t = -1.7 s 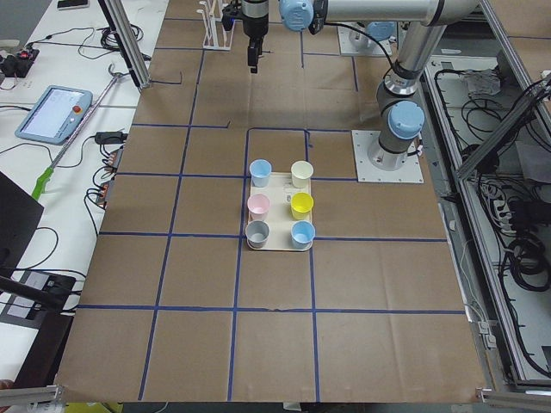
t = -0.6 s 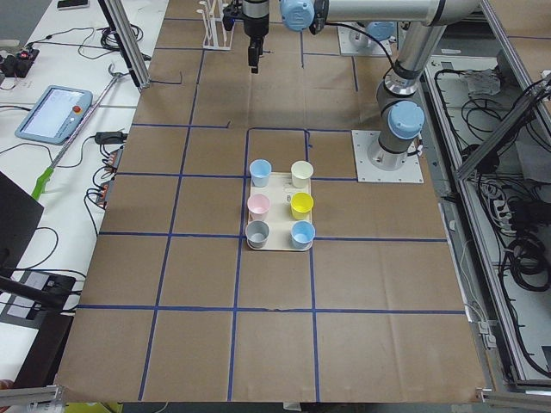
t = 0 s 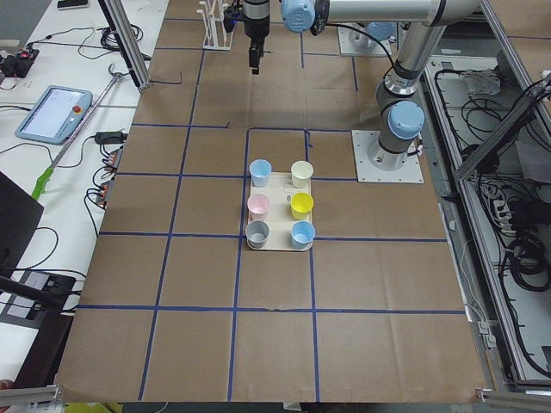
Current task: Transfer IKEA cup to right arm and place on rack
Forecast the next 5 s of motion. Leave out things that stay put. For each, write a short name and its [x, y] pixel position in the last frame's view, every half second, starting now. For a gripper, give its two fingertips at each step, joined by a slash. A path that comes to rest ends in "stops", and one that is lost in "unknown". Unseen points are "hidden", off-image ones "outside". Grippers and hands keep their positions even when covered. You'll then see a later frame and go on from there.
light blue cup: [260, 173] [260, 173] [260, 173] [260, 173] [260, 173] [260, 173] [260, 173] [260, 173] [259, 173] [247, 155] [232, 125]
robot's left gripper: [256, 79]/[260, 61] [262, 100]/[266, 81] [266, 134]/[268, 114] [261, 148]/[263, 128] [257, 164]/[258, 144] [262, 169]/[263, 150] [264, 171]/[265, 152] [264, 167]/[264, 159] [262, 164]/[262, 163] [251, 149]/[251, 149] [235, 115]/[235, 115]
robot's right gripper: outside outside outside outside outside outside outside outside outside [262, 1]/outside [251, 9]/[252, 2]

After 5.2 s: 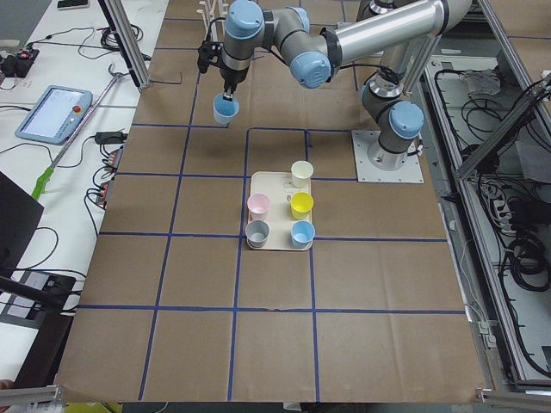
light blue cup: [226, 108] [219, 86] [213, 64] [224, 50] [241, 39] [238, 33] stops
robot's left gripper: [228, 98]/[228, 97] [211, 77]/[211, 77] [217, 55]/[217, 54] [243, 41]/[243, 41] [251, 37]/[251, 36] [249, 28]/[249, 28] stops
robot's right gripper: [246, 9]/[248, 6] [245, 13]/[252, 18] [243, 12]/[253, 24] [240, 2]/[250, 21] [241, 5]/[252, 25] [241, 6]/[252, 25] [240, 7]/[251, 26] [237, 12]/[249, 31] [232, 16]/[244, 34] [229, 19]/[242, 37] [228, 21]/[240, 39]

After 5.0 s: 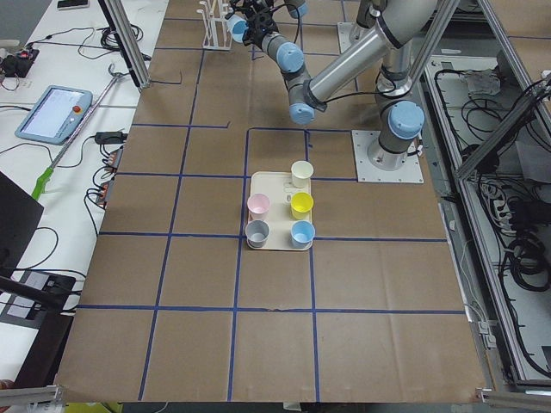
light blue cup: [238, 29] [238, 29] [238, 29] [238, 28] [238, 26] [230, 19] hidden hidden hidden hidden [193, 0]
robot's left gripper: [249, 25]/[249, 25] [249, 25]/[249, 25] [247, 25]/[248, 24] [237, 33]/[248, 25] [234, 34]/[252, 20] [234, 40]/[253, 24] [222, 59]/[238, 39] [208, 84]/[216, 61] [215, 89]/[216, 68] [236, 83]/[235, 64] [250, 78]/[248, 61]
robot's right gripper: [228, 21]/[240, 39] [229, 24]/[238, 38] [229, 23]/[238, 37] [229, 23]/[238, 37] [229, 24]/[238, 37] [223, 18]/[232, 32] [214, 2]/[221, 14] outside outside outside outside

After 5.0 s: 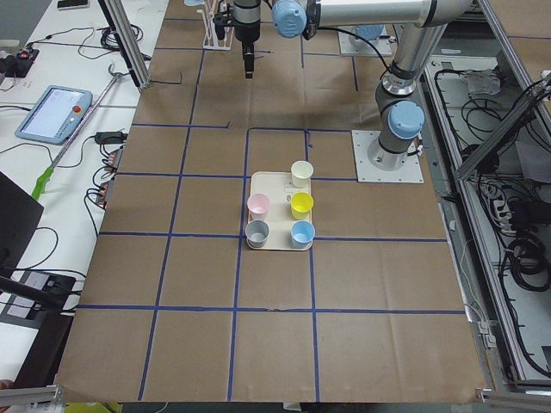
light blue cup: [193, 0] [195, 2] [198, 4] [200, 12] [201, 17] stops
cream cup: [301, 174] [301, 174] [301, 174] [301, 174] [301, 174] [301, 174] [301, 174] [301, 174] [301, 175] [301, 176] [286, 163]
robot's left gripper: [249, 79]/[248, 61] [260, 79]/[258, 62] [278, 94]/[276, 76] [301, 123]/[298, 103] [310, 140]/[307, 119] [300, 155]/[297, 134] [302, 166]/[299, 146] [307, 175]/[304, 156] [305, 174]/[302, 157] [301, 168]/[301, 166] [289, 158]/[289, 158]
robot's right gripper: outside [190, 1]/outside [193, 7]/[192, 0] [194, 7]/outside [195, 7]/outside outside outside outside outside outside/[232, 4] outside/[235, 9]

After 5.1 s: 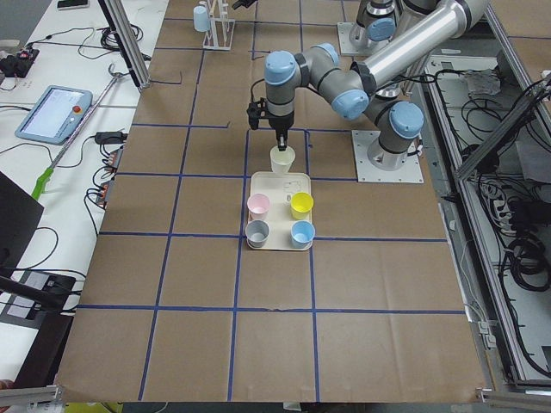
cream cup: [282, 160] [251, 137] [219, 106] [193, 76] [198, 56] [222, 44] [234, 36] [230, 34] [228, 32] [230, 28] [231, 26]
robot's left gripper: [284, 152]/[283, 151] [252, 125]/[252, 125] [216, 92]/[216, 92] [200, 70]/[200, 70] [209, 51]/[209, 51] [234, 40]/[235, 39] [246, 32]/[247, 32] [242, 32]/[243, 32] [236, 29]/[236, 29] [239, 25]/[239, 25] [242, 23]/[243, 22]
robot's right gripper: outside/[234, 8] outside/[230, 9] outside/[229, 8] outside/[229, 8] outside/[229, 8] outside/[229, 10] outside/[230, 10] outside/[233, 15] outside/[240, 18] [234, 1]/[244, 21] [233, 2]/[243, 23]

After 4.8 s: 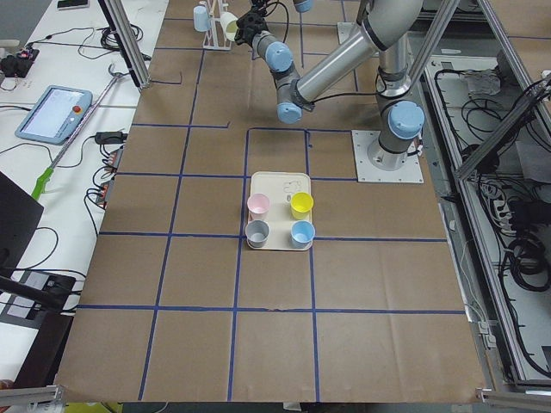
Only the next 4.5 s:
robot's left gripper: [242, 23]/[242, 23] [243, 22]/[243, 22] [243, 22]/[243, 22] [243, 22]/[243, 21] [243, 21]/[244, 21] [243, 21]/[244, 21] [243, 21]/[244, 21] [242, 21]/[244, 20] [237, 26]/[248, 15] [236, 28]/[254, 11]
robot's right gripper: [233, 1]/[243, 22] [232, 6]/[242, 27] [229, 9]/[240, 29] [226, 12]/[237, 32] [225, 12]/[236, 32] [225, 16]/[236, 36] [223, 16]/[233, 33] stops

